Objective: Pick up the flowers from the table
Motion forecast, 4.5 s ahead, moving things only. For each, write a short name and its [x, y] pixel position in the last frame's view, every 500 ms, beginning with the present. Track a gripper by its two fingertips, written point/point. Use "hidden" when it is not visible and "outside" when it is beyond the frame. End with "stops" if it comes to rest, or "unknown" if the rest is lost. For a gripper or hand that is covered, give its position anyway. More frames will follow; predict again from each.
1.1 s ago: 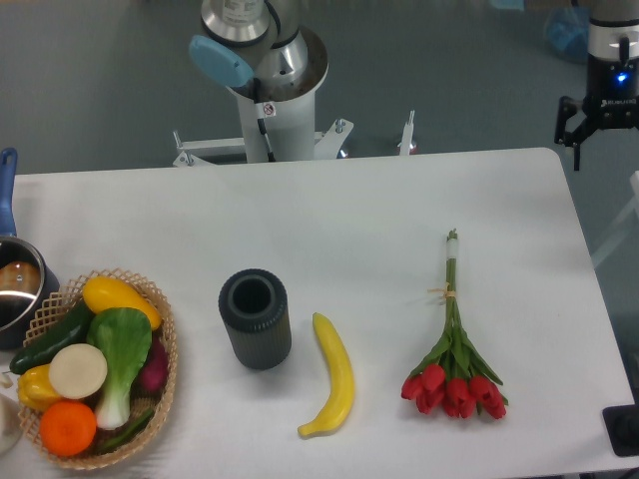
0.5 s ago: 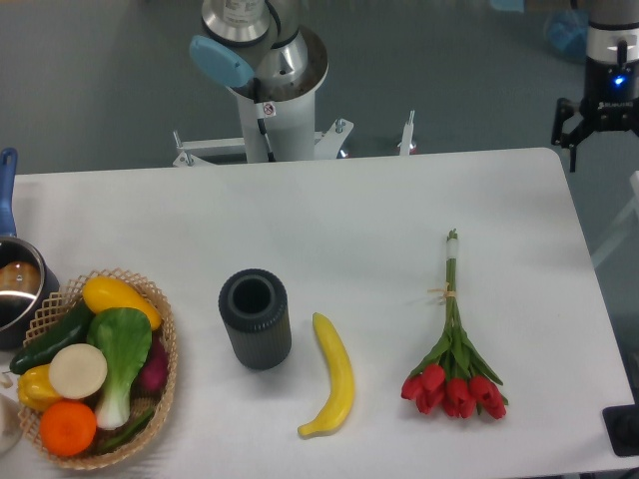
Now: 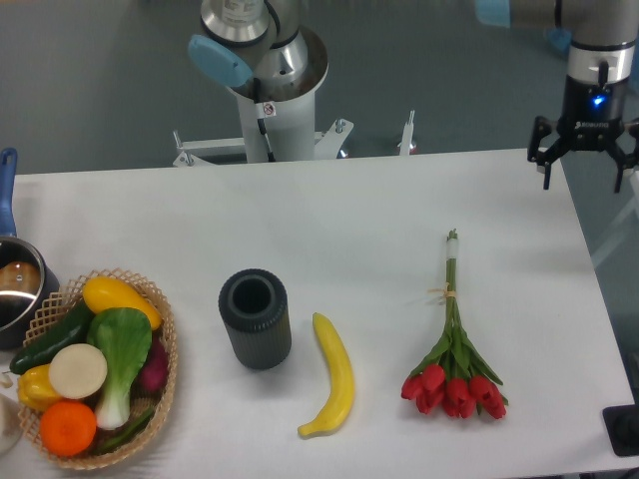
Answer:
bunch of red tulips: [453, 357] [453, 357] [453, 357] [453, 357] [453, 357] [453, 357] [452, 357] [450, 356] [461, 353] [486, 348]
gripper: [614, 188]/[548, 186] [572, 242]/[512, 235] [519, 292]/[466, 281] [490, 319]/[438, 305] [483, 331]/[433, 317] [478, 339]/[429, 323] [466, 340]/[428, 328] [455, 338]/[437, 332] [459, 334]/[445, 330] [502, 323]/[486, 320]

